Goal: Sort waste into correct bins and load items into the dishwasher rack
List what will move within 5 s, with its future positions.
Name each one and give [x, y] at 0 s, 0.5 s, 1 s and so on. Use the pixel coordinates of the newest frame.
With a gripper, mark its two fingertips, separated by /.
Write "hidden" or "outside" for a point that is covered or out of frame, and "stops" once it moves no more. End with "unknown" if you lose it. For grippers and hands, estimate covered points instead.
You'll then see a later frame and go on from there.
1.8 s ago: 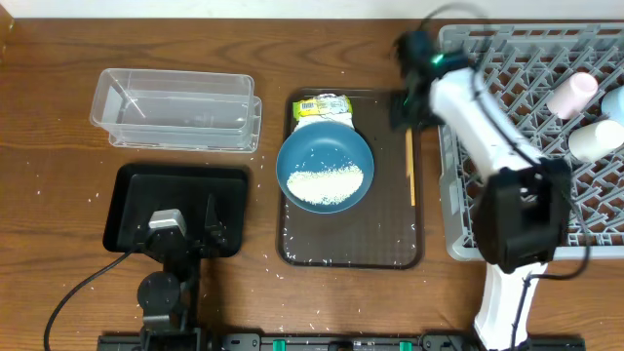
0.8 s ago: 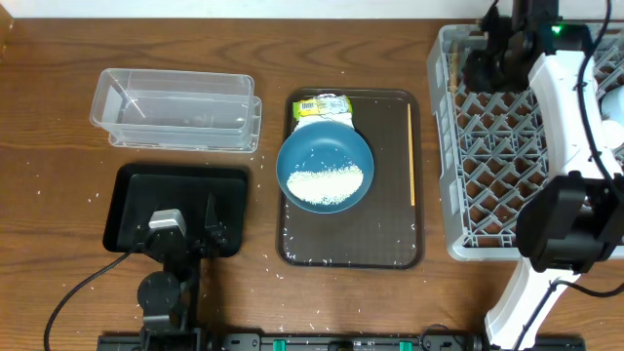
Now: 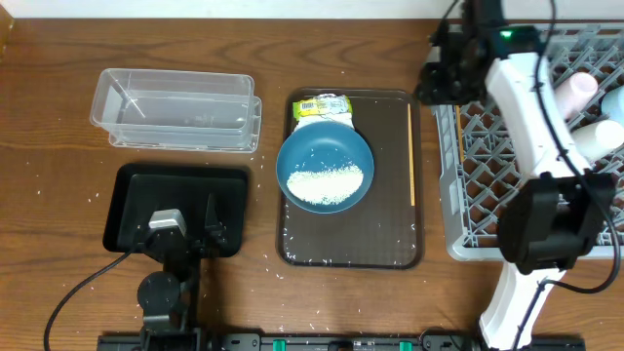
wooden chopstick: [410, 155] [410, 155] [410, 155] [410, 155] [403, 156] [431, 111] [464, 76] [467, 86] [460, 110] stops
robot's right gripper: [412, 98]/[430, 98] [401, 120]/[422, 121] [396, 138]/[416, 139] [394, 145]/[413, 146] [393, 149]/[406, 149] [402, 130]/[402, 130] [490, 56]/[490, 56] [464, 72]/[477, 73] [450, 83]/[467, 84] [438, 63]/[486, 72] [566, 52]/[617, 84]

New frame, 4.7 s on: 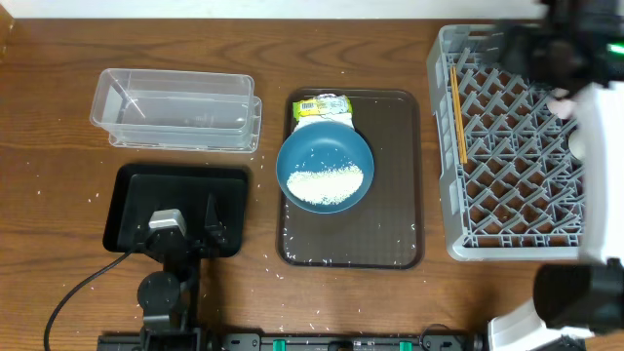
robot's left gripper: [161, 203]/[211, 196] [161, 203]/[211, 196] [161, 203]/[211, 196] [190, 188]/[237, 196] [195, 161]/[241, 171] [264, 123]/[289, 138] [294, 143]/[340, 161] [327, 153]/[369, 180] [338, 147]/[378, 172] [350, 155]/[388, 169] [358, 165]/[387, 178]
robot's right gripper: [501, 43]/[553, 62] [573, 53]/[622, 87] stops

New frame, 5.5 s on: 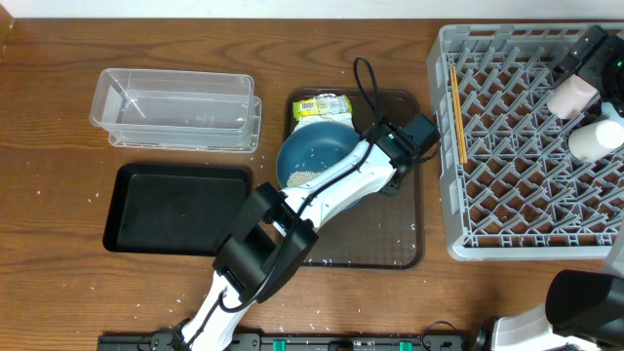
blue bowl: [325, 167] [325, 167] [326, 166] [318, 160] [263, 160] [207, 161] [182, 170] [190, 173] [194, 179] [196, 176] [183, 170]
pile of white rice: [326, 185] [326, 185] [324, 184] [316, 180] [262, 181] [209, 181] [182, 191] [186, 193] [188, 201] [183, 204] [175, 208]
robot's left gripper: [357, 170]/[378, 178] [360, 173]/[372, 178] [370, 180]/[371, 181] [364, 169]/[365, 169] [316, 137]/[317, 137] [239, 118]/[240, 117] [207, 126]/[208, 125] [205, 124]/[206, 123] [198, 135]/[198, 134] [191, 135]/[191, 134] [169, 129]/[169, 128]

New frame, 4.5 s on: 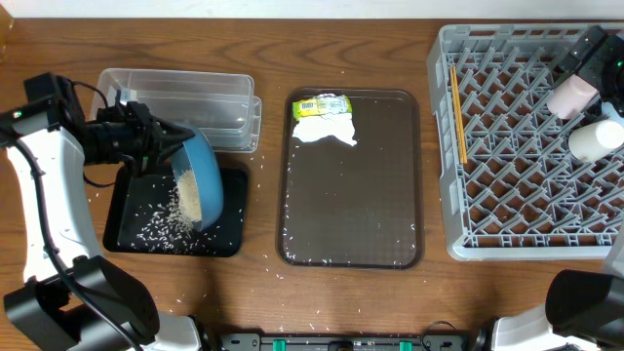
blue bowl: [196, 176] [183, 170] [192, 177] [184, 178] [176, 173] [172, 165] [197, 149] [279, 154] [322, 183] stops
pile of white rice: [183, 204] [175, 208] [180, 214] [182, 220] [186, 220] [186, 219] [186, 215] stops
robot's left gripper: [191, 135]/[191, 134] [169, 129]/[169, 128] [174, 140]/[174, 139] [155, 141]/[154, 140] [147, 141]/[147, 140] [144, 139]/[143, 138] [185, 128]/[185, 128] [303, 138]/[304, 138] [370, 196]/[371, 197] [365, 198]/[366, 198] [361, 195]/[364, 195]

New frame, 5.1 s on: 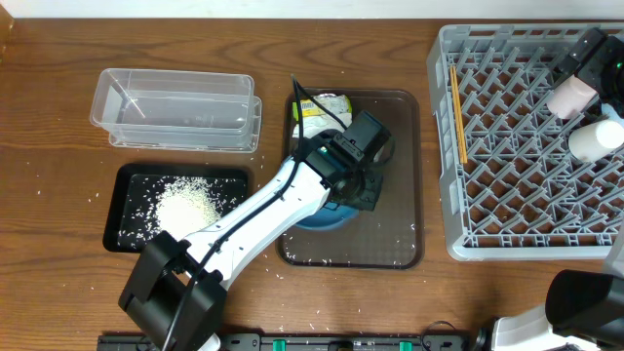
blue bowl: [323, 186] [327, 194] [327, 194] [327, 194] [327, 194] [327, 194] [327, 190] [348, 155] [456, 55] [471, 42] [479, 36]
robot's left gripper: [362, 192]/[367, 194] [321, 158]/[332, 159] [141, 158]/[168, 134] [104, 173]/[133, 136] stops
robot's right gripper: [572, 56]/[622, 90] [572, 56]/[622, 90] [570, 56]/[620, 90] [425, 60]/[469, 71] [275, 180]/[301, 159] [269, 224]/[282, 209] [289, 216]/[289, 215] [291, 184]/[291, 184] [421, 55]/[421, 55] [496, 17]/[496, 17] [487, 28]/[487, 28]

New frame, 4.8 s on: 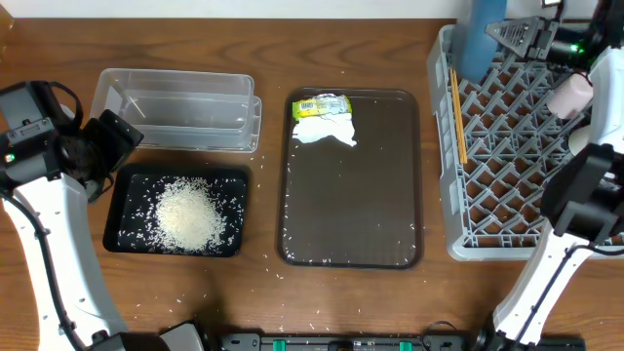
blue bowl: [480, 34] [477, 39] [477, 45] [492, 67] [493, 77] stops
robot's left gripper: [103, 173]/[134, 135] [103, 173]/[134, 135] [103, 173]/[134, 135] [103, 173]/[134, 135] [103, 173]/[134, 135] [103, 173]/[134, 135] [103, 173]/[134, 134] [103, 173]/[134, 135] [103, 173]/[134, 134] [151, 158]/[181, 126] [276, 110]/[319, 112]
robot's right gripper: [487, 28]/[487, 28] [489, 24]/[489, 24] [489, 28]/[488, 34] [548, 20]/[568, 40] [546, 15]/[578, 36] [391, 37]/[429, 40] [312, 115]/[346, 106] [349, 87]/[395, 78] [540, 37]/[598, 54] [616, 54]/outside [619, 55]/outside

